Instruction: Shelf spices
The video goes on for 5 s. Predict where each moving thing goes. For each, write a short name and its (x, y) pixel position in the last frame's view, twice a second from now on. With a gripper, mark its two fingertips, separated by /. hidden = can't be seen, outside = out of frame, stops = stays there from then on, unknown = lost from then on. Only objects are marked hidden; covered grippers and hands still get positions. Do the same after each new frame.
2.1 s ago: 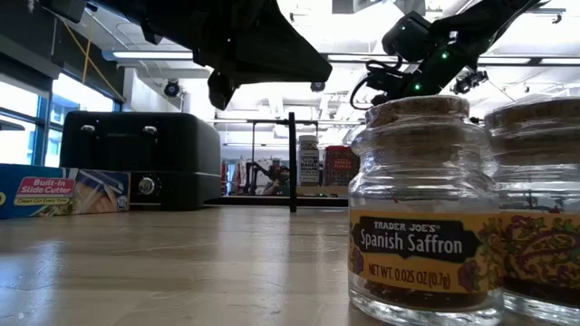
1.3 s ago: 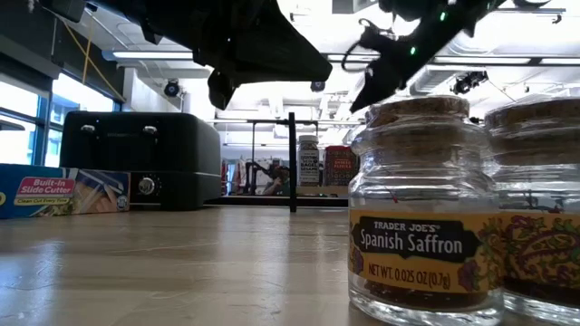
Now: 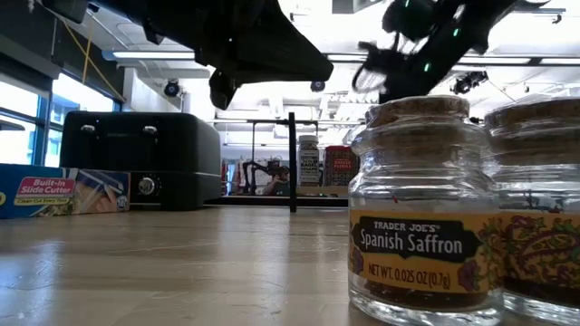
robot's left gripper: (331, 71)/(331, 71) (330, 70)/(330, 70) (330, 72)/(330, 72) (331, 74)/(331, 74) (330, 75)/(330, 75) (330, 75)/(330, 75) (330, 75)/(330, 75) (330, 75)/(330, 75) (330, 75)/(330, 75) (330, 75)/(330, 75) (323, 57)/(323, 57)
robot's right gripper: (363, 136)/(363, 136) (465, 75)/(464, 75) outside outside outside outside (432, 154)/(422, 149) (403, 160)/(401, 156) (392, 159)/(392, 154) (383, 149)/(384, 142) (394, 57)/(382, 60)

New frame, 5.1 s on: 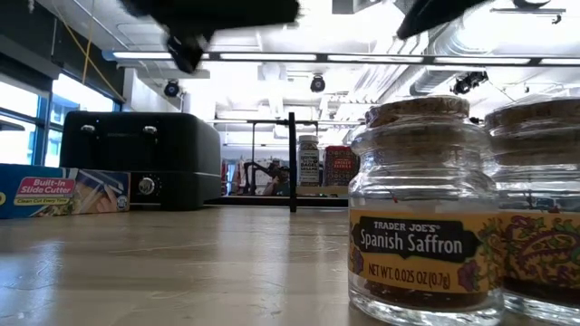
glass saffron jar with cork lid: (426, 212) (426, 212) (426, 212) (426, 212) hidden (372, 170) (372, 170) (372, 170) hidden hidden hidden
glass saffron jar with cork lid: (546, 210) (546, 210) (546, 210) (546, 210) (551, 212) (552, 212) (552, 212) (552, 212) (488, 206) (424, 201) (381, 180)
robot's left gripper: (305, 22)/(305, 22) outside (296, 68)/outside (360, 119)/(338, 51) (431, 186)/(442, 152) (397, 118)/(415, 66) (300, 125)/(310, 101) (282, 134)/(292, 116) stops
robot's right gripper: (417, 28)/(397, 39) outside/(485, 5) outside outside outside outside outside/(503, 5) outside/(415, 131) outside/(448, 144) (505, 161)/(420, 161) (384, 160)/(362, 157)

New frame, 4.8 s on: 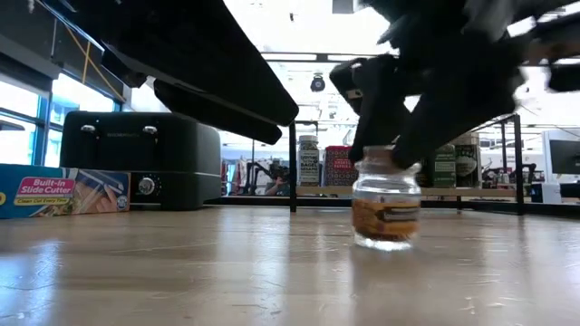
glass saffron jar with cork lid: (386, 197) (374, 154) (339, 149) (322, 168) stops
robot's left gripper: (280, 136)/(292, 117) (280, 136)/(293, 116) (278, 133)/(291, 113) (279, 132)/(293, 111) (279, 131)/(294, 110) (281, 130)/(297, 106) (279, 122)/(302, 101) (283, 122)/(313, 101) (262, 112)/(294, 70) (251, 100)/(282, 52) (259, 99)/(292, 65)
robot's right gripper: (403, 175)/(366, 171) (370, 131)/(356, 131) (329, 128)/(328, 128) (312, 150)/(314, 149) (307, 149)/(310, 147) (308, 109)/(311, 107) outside outside outside/(488, 114) outside (354, 156)/(323, 158)

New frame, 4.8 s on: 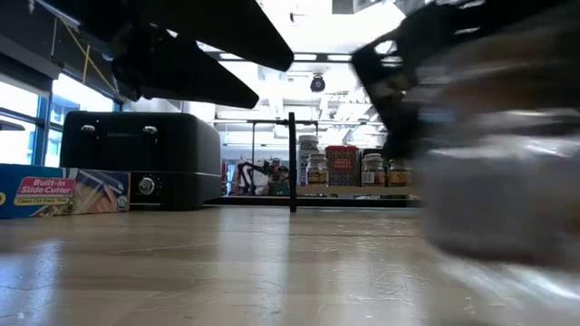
glass saffron jar with cork lid: (512, 174) (379, 190) (353, 151) (345, 166) stops
robot's left gripper: (258, 99)/(289, 61) (257, 101)/(292, 62) (263, 100)/(298, 67) (271, 95)/(309, 56) (272, 94)/(310, 55) (273, 93)/(311, 53) (273, 93)/(311, 53) (276, 89)/(316, 45) outside (206, 23)/(203, 1) (165, 44)/(160, 25)
robot's right gripper: (558, 117)/(414, 141) (350, 181)/(334, 176) (340, 142)/(343, 142) (330, 156)/(337, 156) (330, 164)/(339, 162) (326, 160)/(337, 157) (328, 132)/(340, 129) (378, 90)/(378, 92) outside/(498, 24) (554, 22)/(512, 57) (569, 3)/(522, 42)

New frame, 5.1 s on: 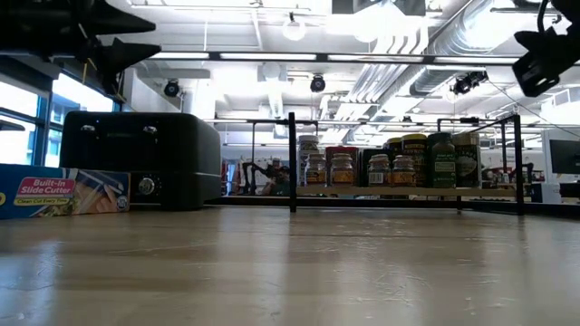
robot's left gripper: (165, 49)/(160, 30) (165, 63)/(160, 47) (164, 82)/(160, 68) (160, 78)/(152, 65) (151, 68)/(150, 65) (152, 69)/(152, 68) (152, 69)/(152, 68) (144, 74)/(143, 73) stops
robot's right gripper: (561, 0)/(521, 33) (498, 37)/(483, 50) (491, 31)/(475, 43) (480, 35)/(467, 47) (466, 69)/(464, 71) (480, 58)/(479, 59) (480, 63)/(479, 64) stops

